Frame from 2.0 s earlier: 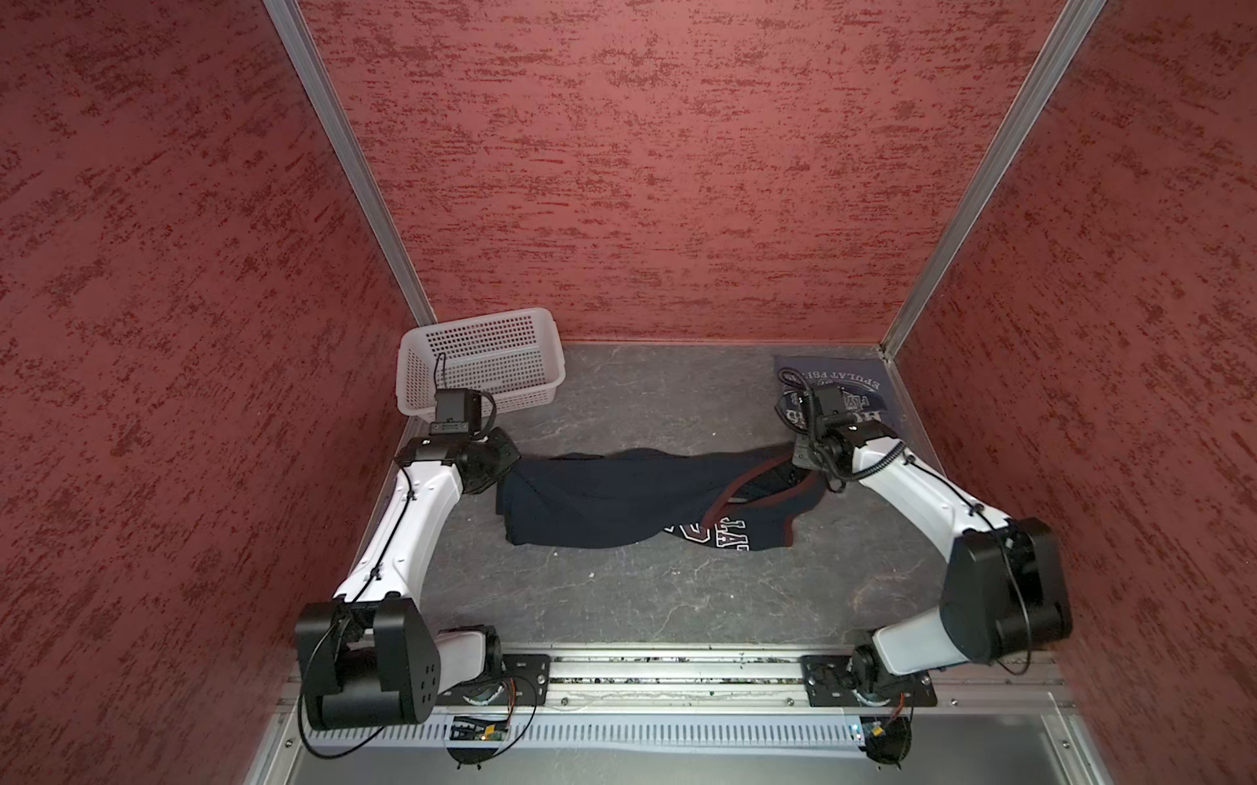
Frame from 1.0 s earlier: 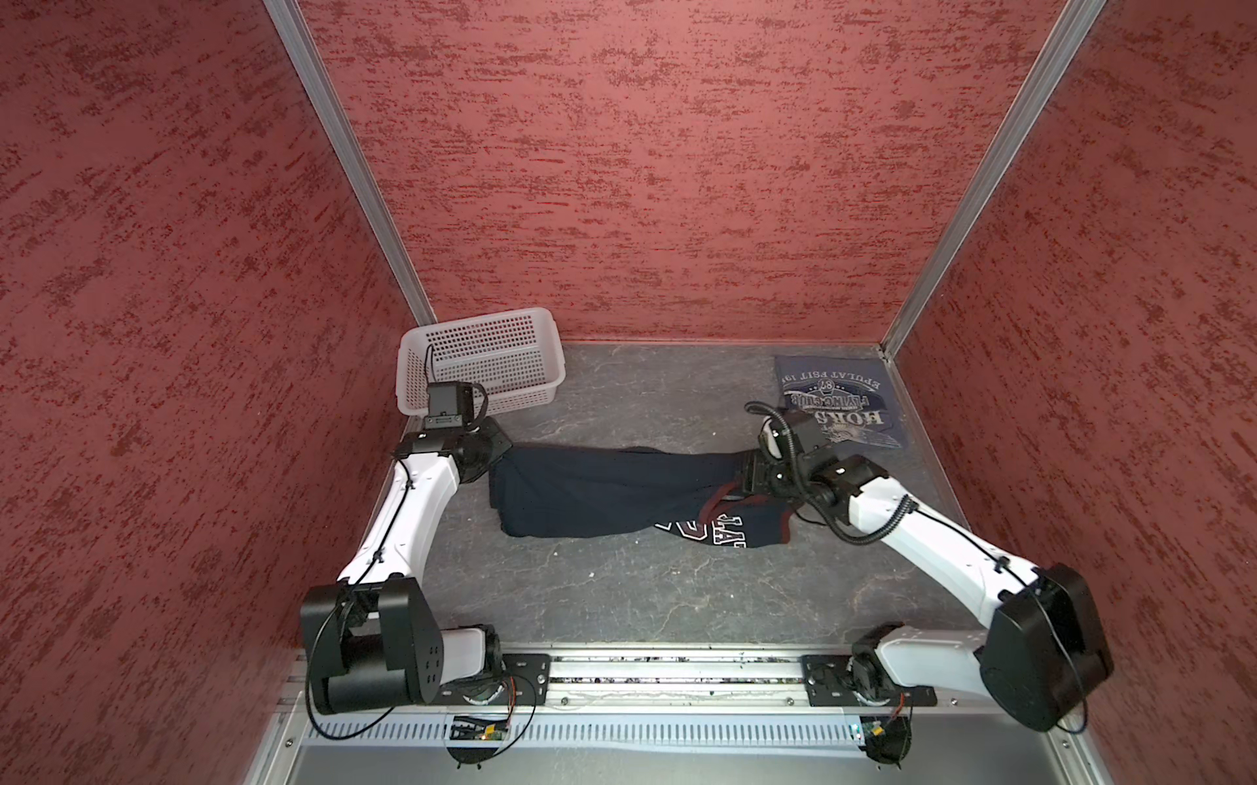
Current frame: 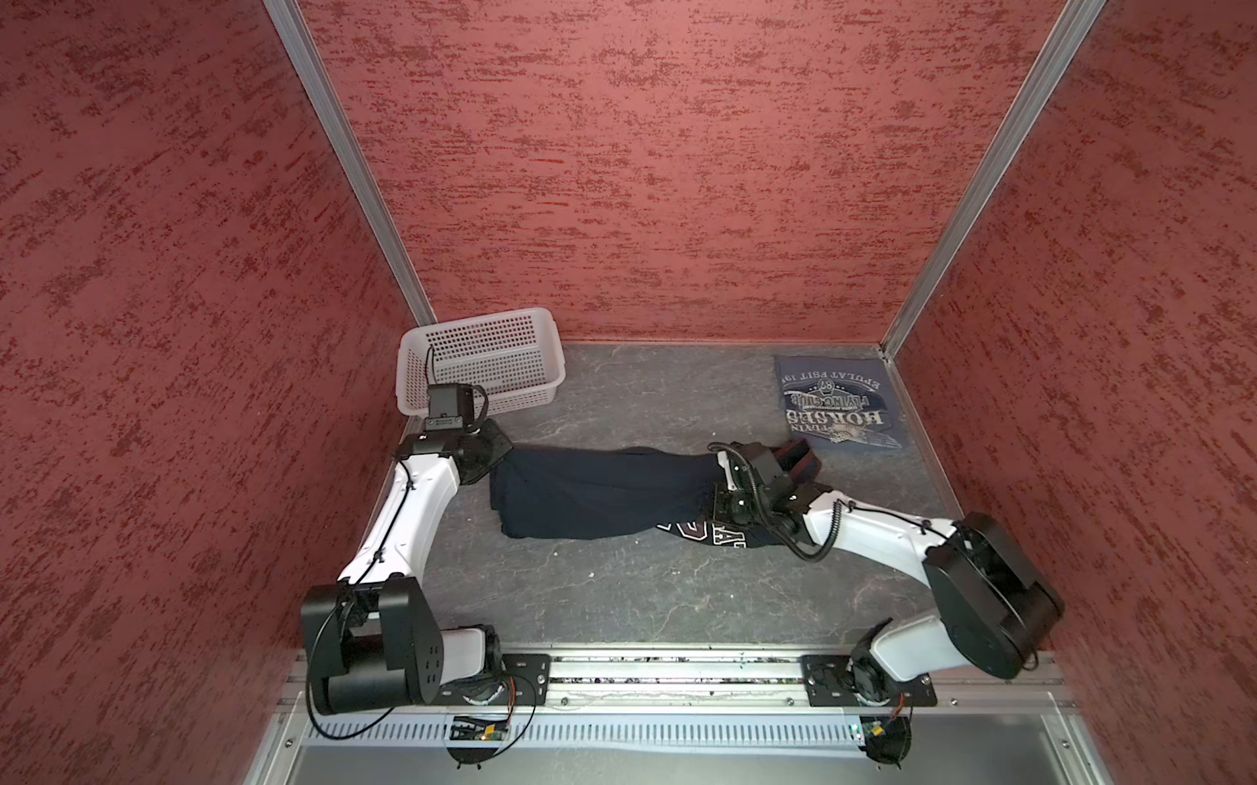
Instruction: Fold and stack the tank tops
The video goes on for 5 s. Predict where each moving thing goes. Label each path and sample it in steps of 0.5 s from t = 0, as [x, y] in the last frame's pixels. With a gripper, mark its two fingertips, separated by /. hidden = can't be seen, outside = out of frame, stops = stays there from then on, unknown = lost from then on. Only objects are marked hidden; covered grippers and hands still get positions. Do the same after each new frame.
navy tank top with red trim: [648, 493] [662, 487] [669, 498] [670, 498] [680, 485] [731, 420] [731, 475] [707, 400] [680, 363] [668, 455] [668, 455]
robot's left gripper: [499, 451]/[499, 450] [519, 437]/[520, 437] [527, 457]/[554, 441] [564, 506]/[578, 499] [581, 493]/[582, 492] [544, 373]/[544, 373] [566, 427]/[566, 427] [549, 210]/[550, 210] [536, 349]/[536, 349] [527, 557]/[547, 532] [577, 493]/[604, 476]
robot's right gripper: [700, 509]/[701, 509] [773, 454]/[774, 454] [773, 465]/[774, 465] [769, 464]/[770, 464] [774, 466]/[775, 466] [885, 354]/[886, 355] [809, 420]/[810, 420] [866, 248]/[868, 248] [800, 347]/[802, 347] [748, 536]/[778, 545] [809, 467]/[839, 487]

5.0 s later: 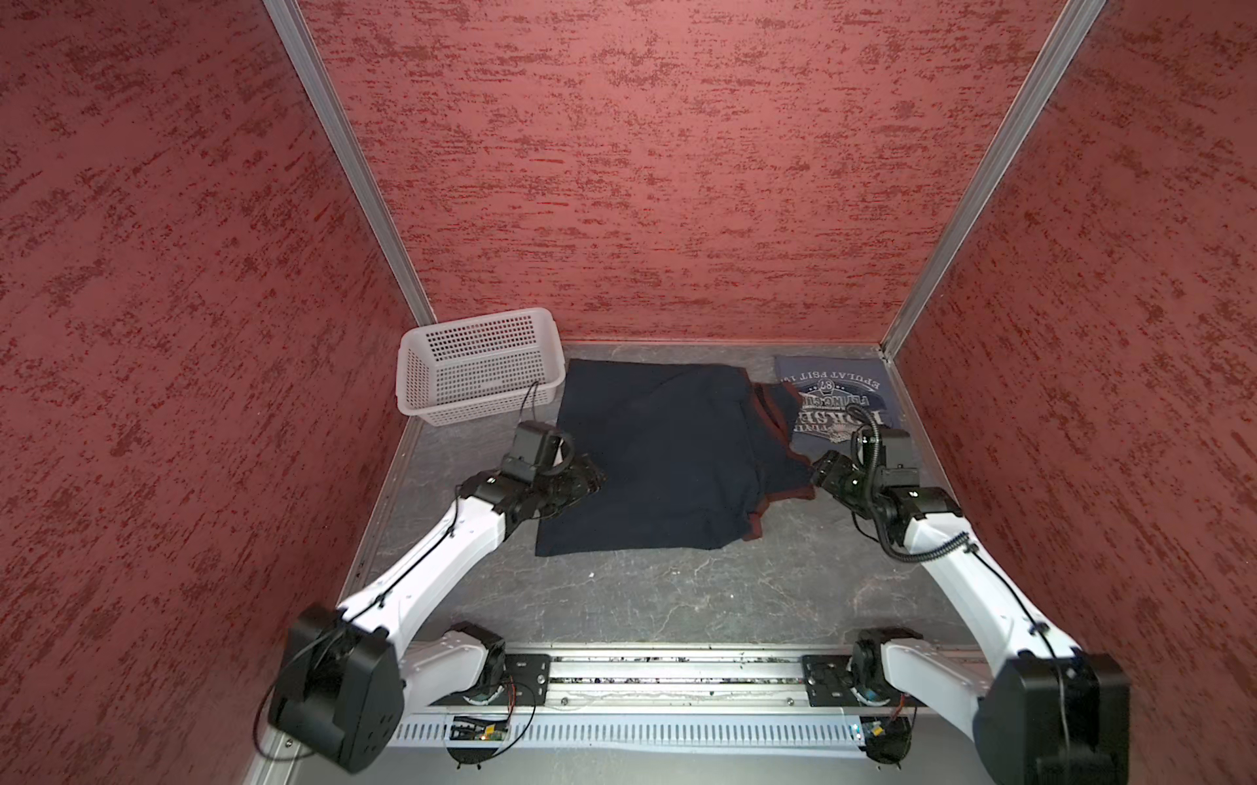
navy tank top with red trim: [668, 455] [668, 455] [658, 467] [669, 476] [672, 479] [671, 482] [670, 489] [668, 497] [668, 497] [670, 502] [672, 511]
robot's left gripper: [577, 493]/[604, 476] [603, 493]/[628, 479] [578, 509]/[601, 492] [536, 560]/[560, 537] [549, 522]/[578, 503] [568, 502]/[596, 487] [561, 521]/[587, 504] [554, 533]/[580, 513] [553, 533]/[578, 513] [552, 545]/[576, 523] [569, 517]/[601, 500]
robot's right gripper: [809, 467]/[839, 487] [801, 481]/[820, 497] [812, 483]/[813, 483] [847, 497]/[848, 498] [861, 517]/[869, 528] [844, 468]/[871, 494] [808, 402]/[833, 414] [792, 406]/[814, 412] [809, 415]/[813, 416] [837, 405]/[840, 406] [824, 406]/[842, 413]

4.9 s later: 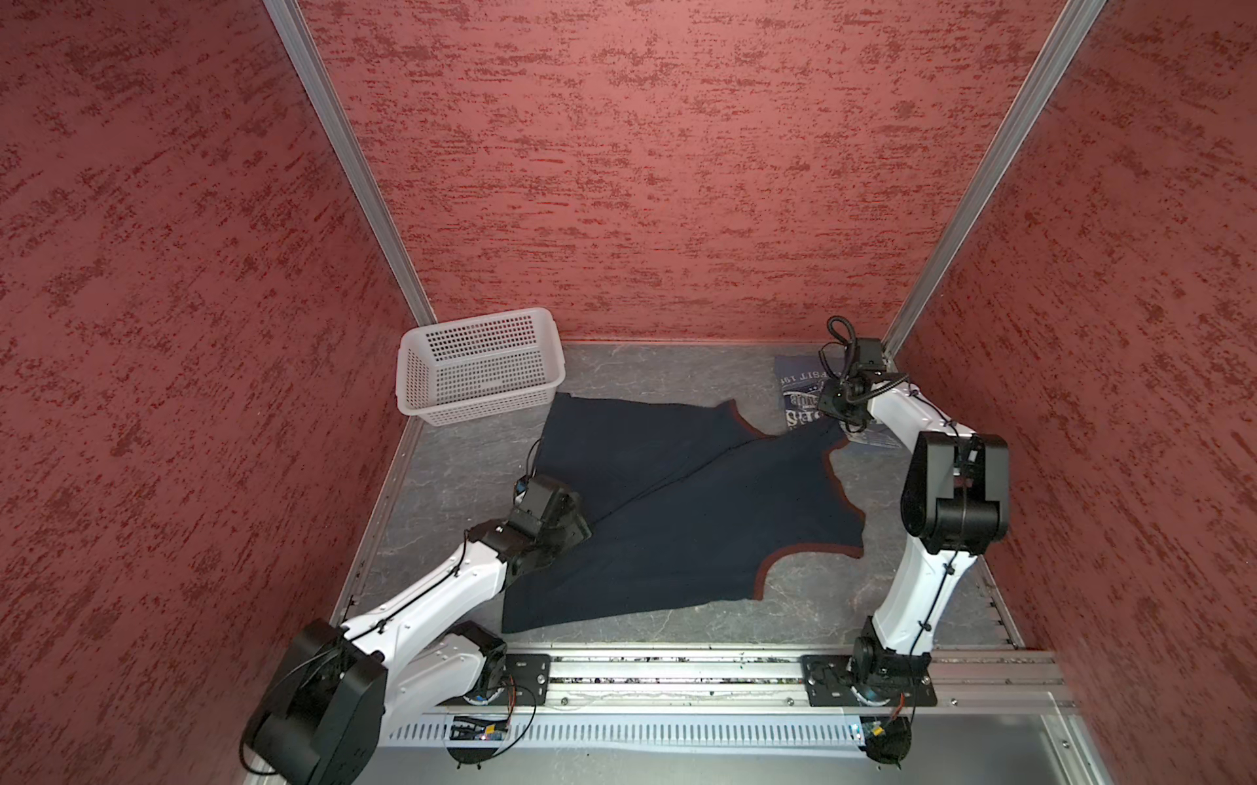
navy tank top with red trim: [672, 510] [672, 512] [670, 512] [664, 523] [660, 530] [660, 530] [660, 530] [664, 534] [676, 535] [691, 530] [691, 530]
robot's left gripper: [558, 544]/[588, 524] [596, 473]/[625, 462] [577, 489]/[604, 475] [563, 514]/[590, 496] [547, 486]/[576, 466] [514, 457]/[537, 434] [509, 454]/[530, 430] [510, 460]/[531, 435] [569, 426]/[595, 411] [594, 402]/[618, 395] [597, 404]/[607, 401]
robot's right gripper: [827, 406]/[843, 411] [809, 416]/[830, 423] [768, 488]/[789, 496] [798, 516]/[821, 534] [812, 518]/[835, 537] [731, 412]/[751, 418] [694, 394]/[711, 397] [693, 411]/[695, 412] [761, 439]/[763, 439] [774, 439]/[776, 439] [772, 438]/[774, 438]

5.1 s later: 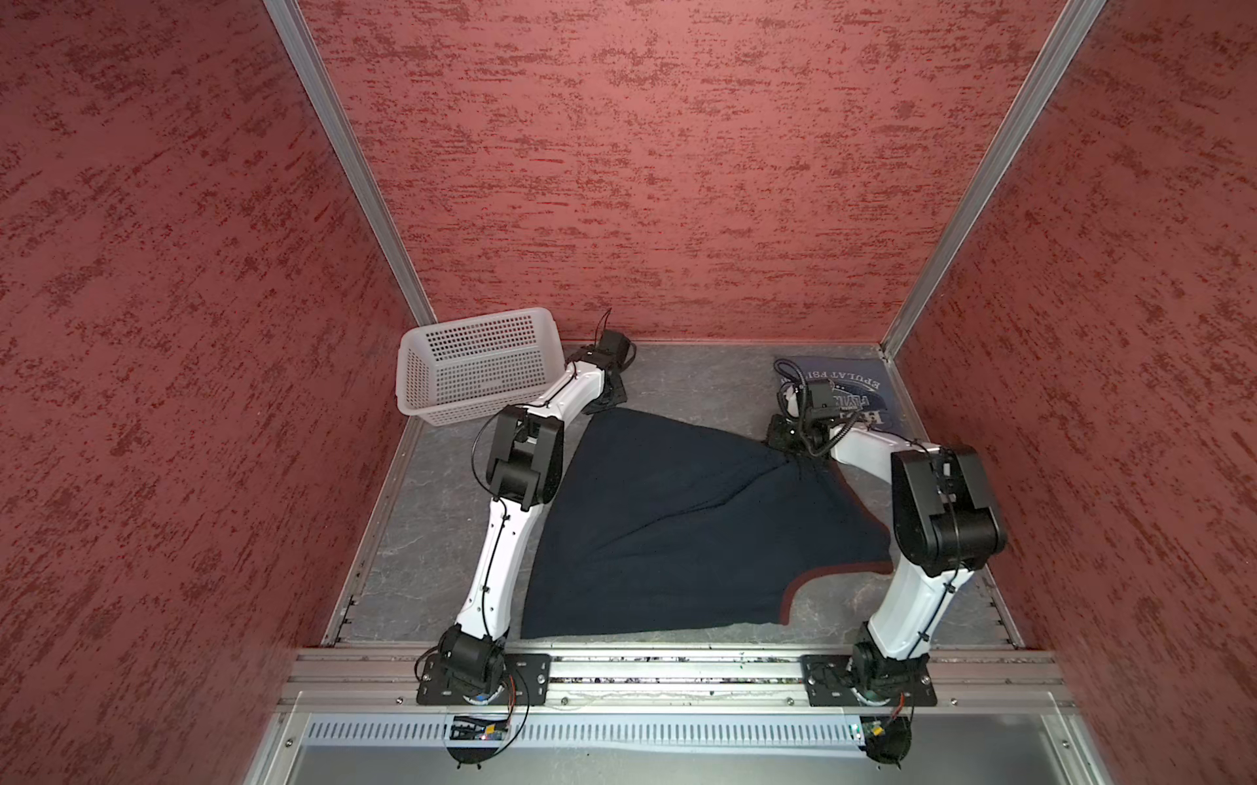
robot's left gripper: [599, 403]/[602, 403] [556, 387]/[556, 387] [533, 415]/[534, 415] [530, 432]/[530, 432] [524, 497]/[545, 486] [563, 465]/[585, 454] [563, 485]/[583, 474] [552, 489]/[572, 477] [551, 490]/[571, 477] [537, 500]/[557, 487] [535, 502]/[554, 488]
robot's right gripper: [771, 436]/[772, 437] [744, 405]/[746, 405] [721, 409]/[723, 409] [730, 425]/[732, 425] [732, 479]/[754, 477] [728, 443]/[750, 447] [758, 473]/[777, 479] [759, 408]/[779, 420] [771, 426]/[790, 440] [768, 417]/[789, 432] [767, 386]/[785, 399]

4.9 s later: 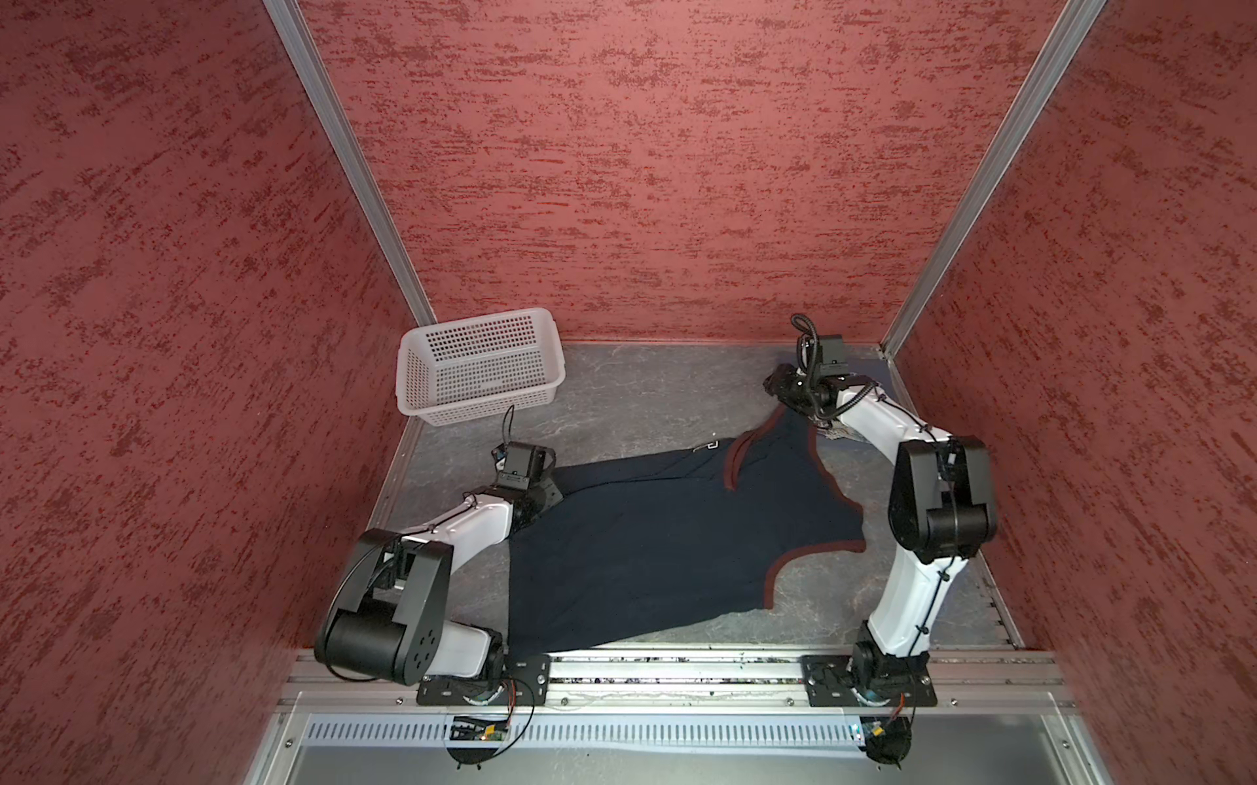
robot's left gripper: [535, 502]/[554, 488] [534, 502]/[554, 488] [534, 502]/[553, 488] [533, 502]/[553, 488] [527, 505]/[546, 490] [527, 505]/[546, 490] [527, 505]/[545, 489] [527, 504]/[545, 489] [527, 504]/[545, 488] [528, 505]/[554, 486] [549, 511]/[580, 496]
robot's right gripper: [768, 382]/[787, 394] [774, 409]/[791, 420] [780, 409]/[789, 413] [783, 414]/[784, 415] [798, 411]/[799, 412] [811, 445]/[812, 446] [830, 435]/[840, 449] [813, 430]/[832, 445] [823, 442]/[835, 451] [824, 428]/[840, 438] [717, 445]/[736, 447]

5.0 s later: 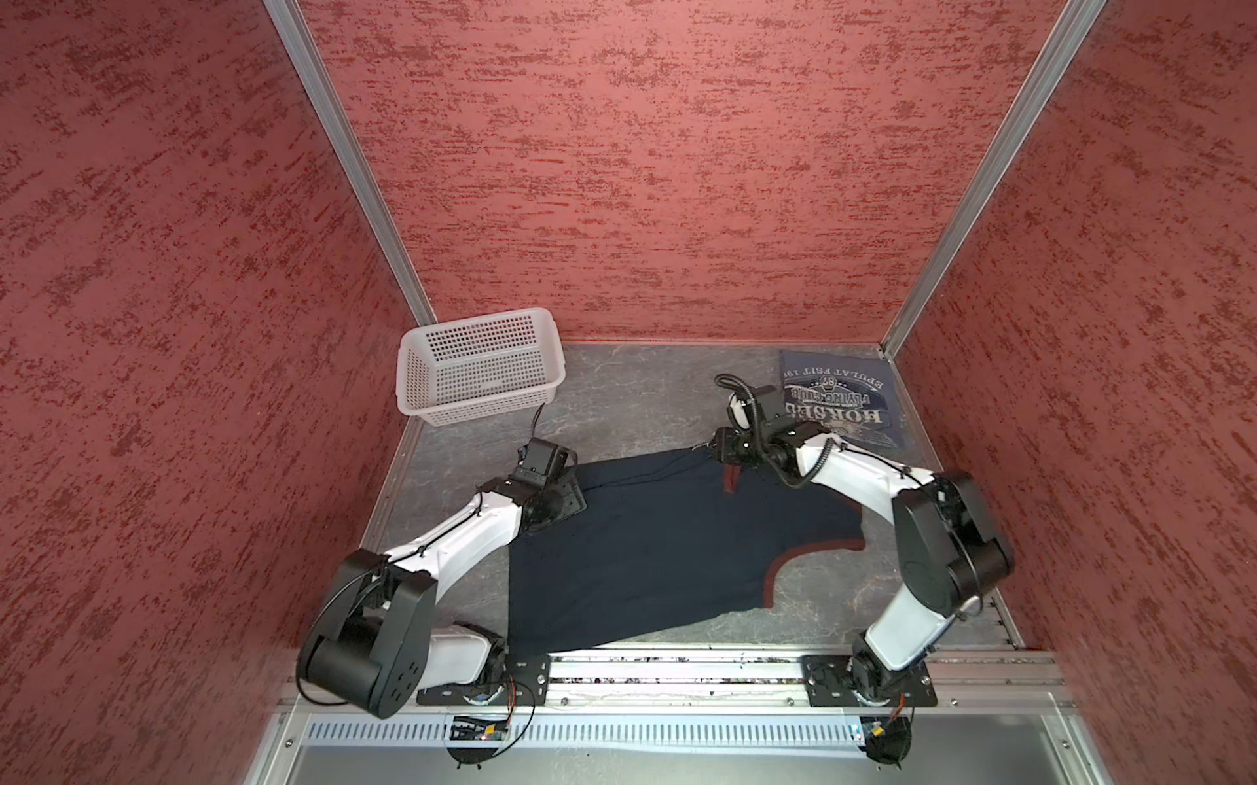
navy tank top with red trim: [676, 538] [670, 532] [670, 506] [670, 506] [670, 506] [670, 506] [670, 506] [674, 500] [678, 483] stops
robot's left gripper: [550, 513]/[580, 498] [551, 505]/[578, 488] [554, 473]/[582, 455] [518, 542]/[547, 518] [498, 606]/[518, 577] [508, 595]/[516, 583] [514, 584]/[515, 583] [520, 552]/[521, 551] [520, 510]/[521, 509] [519, 497]/[524, 490] [511, 489]/[532, 467]
robot's right gripper: [712, 446]/[731, 448] [730, 466]/[740, 468] [735, 442]/[748, 445] [739, 499]/[760, 500] [746, 554]/[768, 557] [736, 565]/[758, 568] [731, 587]/[754, 589] [733, 560]/[735, 560] [739, 499]/[740, 499] [728, 489]/[743, 489] [738, 479]/[764, 479]

